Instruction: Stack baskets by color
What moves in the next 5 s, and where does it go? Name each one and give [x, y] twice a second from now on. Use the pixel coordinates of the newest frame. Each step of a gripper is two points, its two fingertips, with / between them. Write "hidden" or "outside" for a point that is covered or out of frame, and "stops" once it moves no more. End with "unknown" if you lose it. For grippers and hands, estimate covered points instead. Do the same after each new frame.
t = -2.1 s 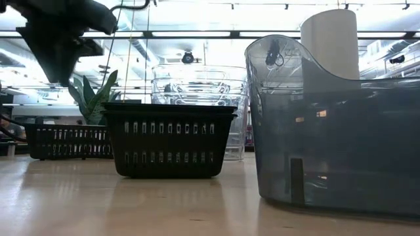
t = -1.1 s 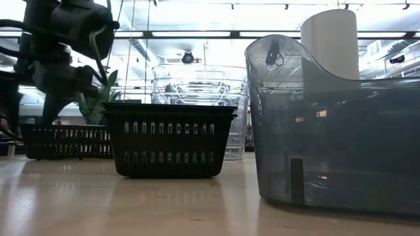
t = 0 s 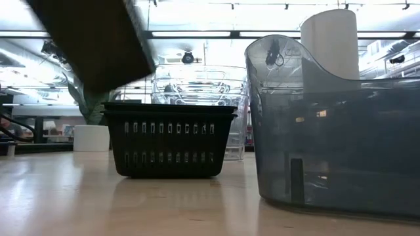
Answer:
black slotted basket: [91, 28] [143, 23] [145, 56] [148, 100] [157, 131] stops
nested pair of black baskets: [169, 140] [169, 140] [163, 138] [155, 137] [157, 141] stops
translucent gray bin: hidden hidden hidden hidden hidden hidden hidden hidden [1, 98] [88, 69] [196, 33]
robot's left gripper: outside outside [155, 48]/[154, 48] [157, 70]/[155, 62] [16, 33]/outside outside outside outside outside outside outside

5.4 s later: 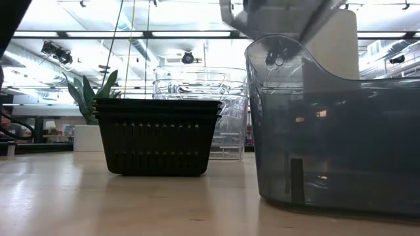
black slotted basket: [157, 131] [147, 131] [129, 132] [120, 132] [111, 132] [99, 132] [87, 132] stops
nested pair of black baskets: [157, 141] [147, 141] [129, 140] [120, 140] [111, 140] [99, 140] [87, 140] stops
translucent gray bin: [374, 136] [339, 139] [312, 139] [297, 139] [283, 138] [261, 137] [239, 136] stops
translucent gray bin: [282, 3] [274, 25] [279, 54] [278, 67] [264, 55] [249, 72] [235, 88] [236, 95] stops
robot's left gripper: outside [303, 45]/[303, 45] [285, 66]/[285, 62] [266, 78]/[264, 71] [243, 52]/[243, 52] [219, 57]/[219, 57] [226, 86]/[221, 78] [226, 47]/[219, 35] [219, 32]/[214, 26] [180, 5]/[179, 1] outside
robot's right gripper: outside outside outside outside outside outside outside outside outside/[390, 4] [416, 46]/outside outside

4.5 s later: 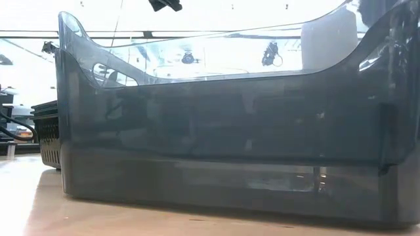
translucent gray bin: [239, 136] [239, 136] [239, 136] [239, 136] [239, 136] [239, 136] [249, 137] [259, 138] stops
translucent gray bin: [236, 95] [236, 95] [236, 95] [236, 95] [236, 95] [236, 95] [246, 95] [255, 95] stops
translucent gray bin: hidden hidden hidden [364, 43] [330, 13] [266, 0] [247, 10] [251, 46] [253, 85] stops
robot's left gripper: [180, 5]/[179, 1] outside outside outside outside outside outside outside outside [100, 4]/[100, 4] [99, 18]/[99, 18]
robot's right gripper: [416, 46]/outside outside outside outside [349, 6]/[349, 6] outside [250, 39]/[250, 39] [262, 60]/[262, 60] [263, 14]/[264, 37] outside/[266, 9] outside

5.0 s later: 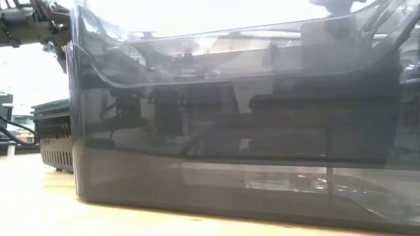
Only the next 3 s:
white paper towel roll: [331, 88] [323, 90] [283, 100] [255, 103] [248, 104] stops
robot's left gripper: [99, 18]/[99, 18] [102, 26]/[102, 26] [106, 53]/[106, 52] [106, 57]/[106, 55] stops
robot's right gripper: outside [340, 3]/[339, 6] [336, 48]/[336, 50] [337, 59]/[337, 61] stops

